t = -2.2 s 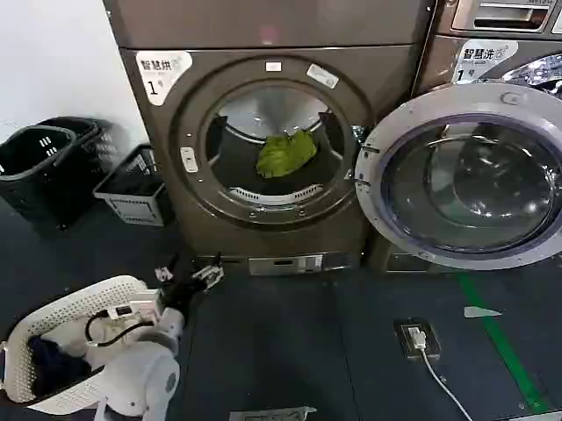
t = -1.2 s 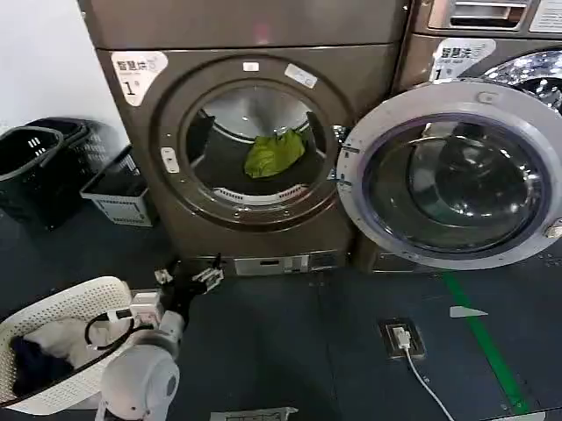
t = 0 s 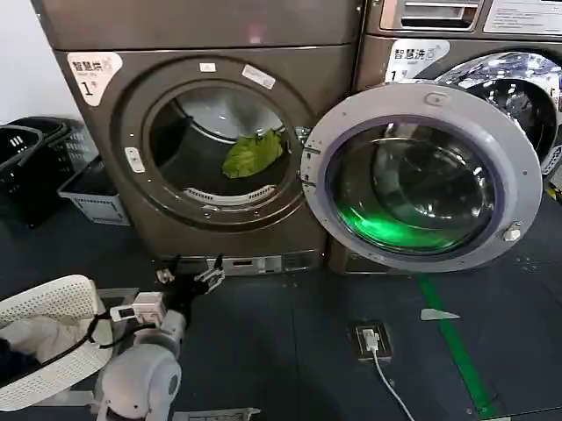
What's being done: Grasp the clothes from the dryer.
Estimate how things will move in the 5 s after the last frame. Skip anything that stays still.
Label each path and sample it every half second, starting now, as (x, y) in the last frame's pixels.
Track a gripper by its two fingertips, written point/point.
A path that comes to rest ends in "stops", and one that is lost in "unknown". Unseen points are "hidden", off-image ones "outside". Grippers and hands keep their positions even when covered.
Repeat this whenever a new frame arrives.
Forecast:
green cloth: (253, 154) (242, 155) (244, 156) (245, 159) (245, 166) (246, 172) (245, 178) (245, 185) (241, 194) (239, 203) (235, 215)

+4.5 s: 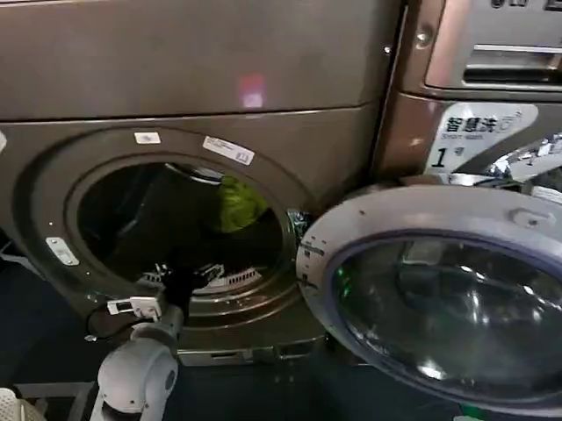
green cloth: (239, 203) (235, 215) (231, 232) (227, 249) hidden hidden hidden hidden hidden hidden hidden
black robot gripper: (178, 247)/(220, 246) (178, 247)/(220, 246) (179, 246)/(221, 245) (179, 246)/(221, 245) (179, 244)/(221, 243) (180, 237)/(218, 237) (180, 230)/(215, 230) (178, 226)/(209, 226) (175, 226)/(204, 226) (172, 228)/(199, 228) (169, 230)/(195, 230)

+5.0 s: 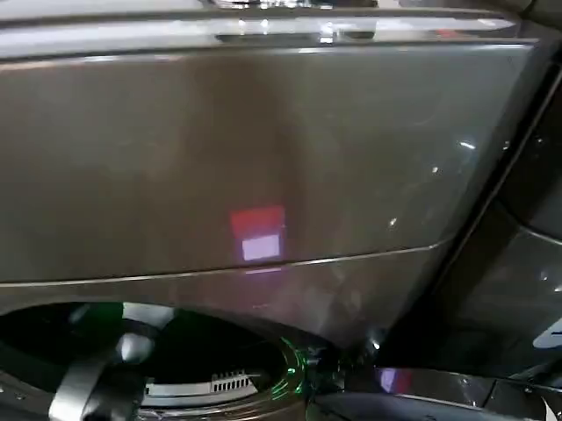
black robot gripper: (169, 230)/(195, 230) (167, 232)/(192, 232) (168, 233)/(191, 233) (169, 234)/(191, 234) (171, 235)/(191, 235) (175, 235)/(189, 235) (180, 234)/(186, 234) (177, 232)/(183, 232) (178, 229)/(184, 229) (180, 226)/(186, 226) (189, 224)/(195, 224)

